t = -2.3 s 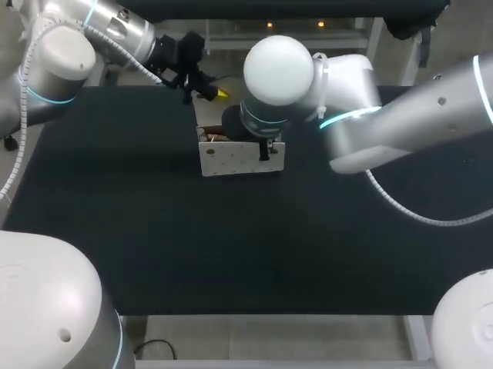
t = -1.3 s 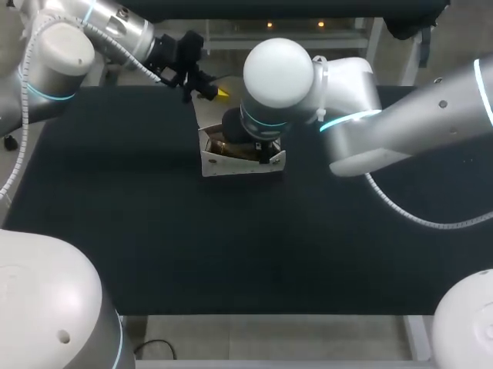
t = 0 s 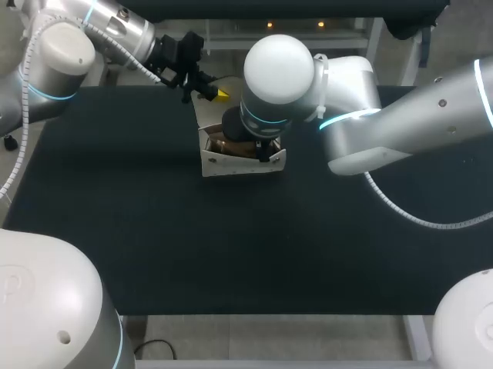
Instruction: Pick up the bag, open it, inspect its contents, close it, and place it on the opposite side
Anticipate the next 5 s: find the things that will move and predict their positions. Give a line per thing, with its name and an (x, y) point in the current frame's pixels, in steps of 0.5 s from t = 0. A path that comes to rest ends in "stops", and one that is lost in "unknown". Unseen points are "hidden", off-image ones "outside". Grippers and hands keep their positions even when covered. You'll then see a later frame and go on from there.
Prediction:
white handbag: (239, 134) (239, 135) (235, 136) (234, 138) (233, 140) (231, 142) (230, 144) (228, 146) (227, 148) stops
robot's left gripper: (224, 94) (225, 93) (223, 92) (225, 96) (225, 102) (223, 110) (219, 108) (219, 113) (221, 119) (221, 121) (222, 124)
robot's right gripper: (260, 135) (260, 125) (263, 113) (267, 121) (268, 135) (267, 145) (265, 148) (252, 168) (255, 171) (254, 169) (252, 167)

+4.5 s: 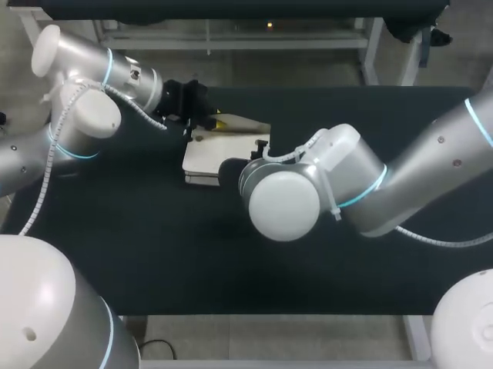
white handbag: (226, 151) (226, 152) (226, 153) (225, 153) (224, 154) (224, 155) (223, 158) stops
robot's left gripper: (221, 121) (222, 124) (222, 124) (221, 125) (220, 126) (218, 129) (216, 139) (214, 133) stops

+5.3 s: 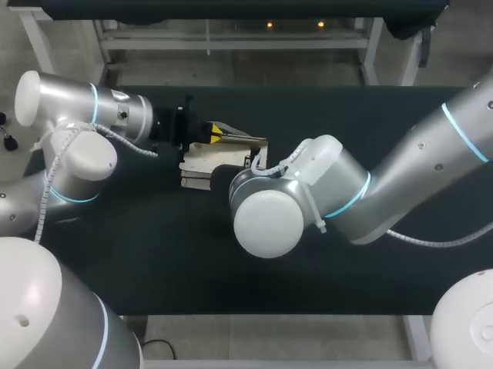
robot's left gripper: (216, 134) (213, 147) (212, 149) (212, 146) (215, 148) (212, 148) (215, 146) (210, 149) (215, 147) (209, 148) (210, 142)

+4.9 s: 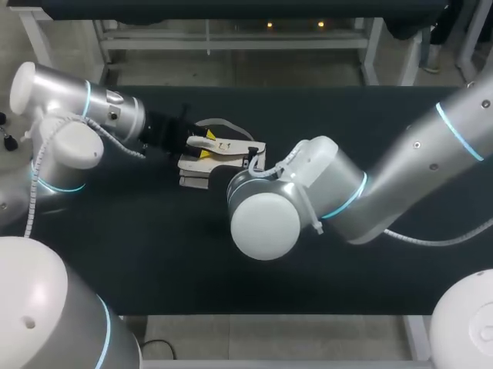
robot's left gripper: (209, 145) (204, 136) (197, 131) (184, 136) (171, 137) (174, 134) (179, 129) (176, 133) (185, 132) (180, 135) (178, 137)
robot's right gripper: (246, 173) (246, 174) (249, 169) (260, 157) (269, 142) (270, 139) (284, 119) (286, 125) (288, 123) (292, 129) (292, 133)

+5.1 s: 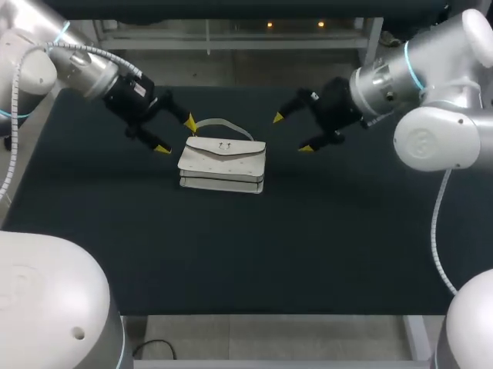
robot's left gripper: (178, 137) (180, 140) (184, 142) (185, 140) (188, 142) (191, 144) (190, 145) (190, 146) (190, 146) (183, 150) (184, 155)
robot's right gripper: (292, 134) (282, 140) (274, 144) (267, 147) (263, 150) (262, 152) (262, 152) (262, 153) (263, 154) (278, 151) (290, 149)

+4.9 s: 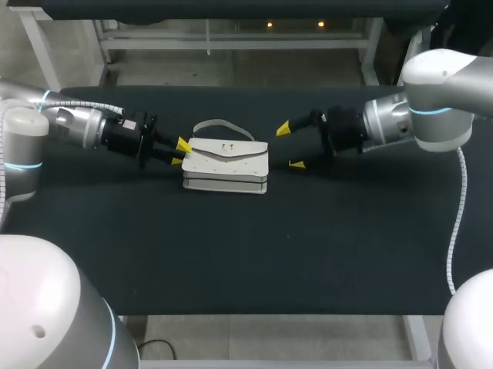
white handbag: (226, 164) (226, 163) (218, 163) (207, 159) (199, 155) (172, 143) (163, 140) (153, 137) (127, 127) (109, 121) (103, 118)
robot's left gripper: (184, 153) (187, 158) (180, 157) (169, 152) (160, 144) (133, 136) (116, 130) (114, 129) (85, 121) (70, 117) (57, 113)
robot's right gripper: (289, 149) (296, 149) (309, 148) (317, 145) (330, 142) (360, 130) (379, 123) (381, 124) (407, 118) stops

